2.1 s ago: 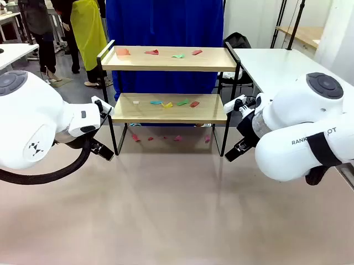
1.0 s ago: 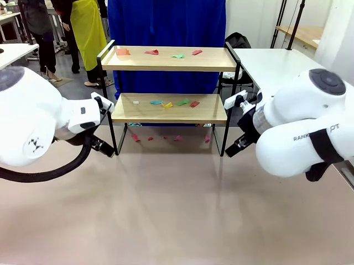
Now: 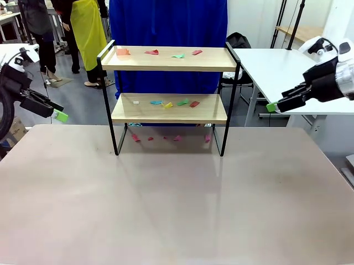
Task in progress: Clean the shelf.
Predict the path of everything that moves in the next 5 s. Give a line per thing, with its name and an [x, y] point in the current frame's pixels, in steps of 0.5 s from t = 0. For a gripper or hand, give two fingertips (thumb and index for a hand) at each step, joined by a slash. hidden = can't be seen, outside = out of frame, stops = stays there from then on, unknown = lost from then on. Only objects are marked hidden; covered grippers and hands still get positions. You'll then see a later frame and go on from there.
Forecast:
robot's left gripper: [67, 119]/[64, 110] [68, 120]/[63, 110] [77, 116]/[73, 108] [77, 106]/[81, 100] [66, 108]/[75, 103] [67, 113]/[77, 105] [60, 115]/[73, 103] [57, 109]/[68, 96] [55, 104]/[64, 91] [51, 101]/[60, 88] [52, 102]/[60, 89]
robot's right gripper: [283, 96]/[268, 106] [279, 96]/[263, 107] [281, 79]/[267, 88] [283, 82]/[277, 92] [286, 89]/[282, 99] [290, 93]/[288, 105] [294, 98]/[294, 113] [296, 99]/[294, 112] [300, 91]/[297, 105] [302, 88]/[299, 102] [302, 89]/[299, 102]

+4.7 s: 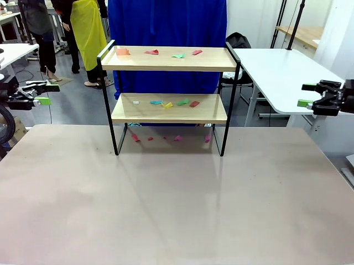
teal microfiber duster: hidden hidden [97, 64] [93, 68] [90, 73] [88, 74] [87, 72] stops
person's hand: outside outside [94, 57]/[89, 65] [89, 61]/[83, 68] [83, 65]/[76, 72] [81, 66]/[73, 73] [81, 65]/[73, 73] stops
robot's left gripper: [51, 101]/[60, 88] [52, 102]/[60, 89] [52, 102]/[60, 89] [52, 102]/[60, 89] [52, 102]/[60, 89] [52, 102]/[60, 89] [44, 64]/[47, 56] [46, 42]/[38, 43] [50, 41]/[39, 42] [50, 32]/[35, 32] [70, 50]/[46, 48]

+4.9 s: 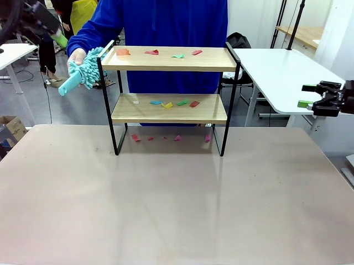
teal microfiber duster: [86, 70] [87, 71] [87, 71] [87, 72] [87, 72] [87, 73] [88, 73] [89, 74] [83, 73] [49, 72] [29, 95]
person's hand: [78, 64]/[70, 73] [79, 65]/[71, 73] [80, 65]/[72, 73] [79, 66]/[72, 74] [79, 66]/[72, 74] [81, 67]/[73, 73] [83, 64]/[77, 70] [85, 60]/[81, 65] outside outside outside
robot's left gripper: [66, 45]/[42, 43] [76, 67]/[51, 65] [82, 80]/[56, 76] [85, 87]/[59, 83] [83, 91]/[64, 88] [76, 89]/[71, 88] [73, 88]/[69, 88] [73, 89]/[69, 88] [68, 89]/[64, 88] outside outside

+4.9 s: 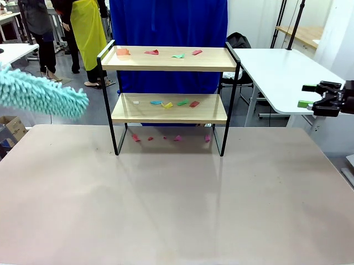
teal microfiber duster: [28, 91] [32, 110] [37, 130] [41, 150] [41, 150] [41, 150] [41, 150] [53, 141] [107, 91] [146, 27] [176, 10]
person's hand: outside outside outside [145, 45]/[142, 47] [150, 44]/[145, 47] [152, 44]/[146, 47] [153, 44]/[147, 47] [153, 44]/[147, 45] [153, 42]/[150, 39] outside outside
robot's left gripper: outside outside outside outside outside outside outside outside [15, 70]/[18, 66] outside outside

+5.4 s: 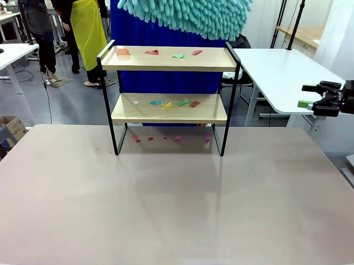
teal microfiber duster: [171, 4] [196, 7] [204, 10] [211, 14] [215, 46] [216, 48] [205, 49] [194, 51] [134, 50] [105, 50] [104, 37]
red paper scrap: [152, 52] [152, 52] [152, 52] [152, 52] [152, 52] [152, 52] [152, 52] [152, 52] hidden [101, 126] [102, 139]
red paper scrap: [197, 52] [197, 52] [197, 52] [197, 52] [197, 52] [197, 52] hidden hidden hidden [111, 101] [112, 119]
robot's left gripper: outside outside outside [210, 18]/[204, 17] [220, 53]/[214, 52] [220, 55]/[215, 53] [223, 61]/[218, 61] [196, 63]/[191, 62] [138, 61]/[133, 59] [96, 61]/[91, 58] [84, 40]/[79, 37]

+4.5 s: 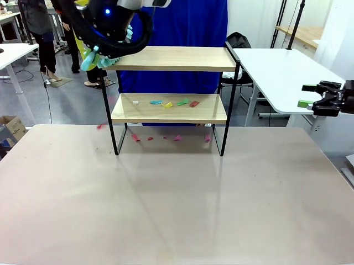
teal microfiber duster: [105, 50] [104, 37] [102, 24] [102, 15] [110, 23] [113, 71] [111, 122] [107, 158] [104, 180] stops
red paper scrap: [101, 126] [102, 139] [104, 151] [105, 161] [105, 161] [105, 161] hidden hidden hidden hidden hidden
red paper scrap: [111, 101] [112, 119] [113, 137] [113, 152] stops
robot's left gripper: [96, 61]/[91, 58] [84, 40]/[79, 37] [89, 43]/[83, 40] [96, 20]/[90, 18] [64, 9]/[59, 7] [28, 51]/[29, 48] [33, 119]/[36, 115] [32, 139]/[35, 135] stops

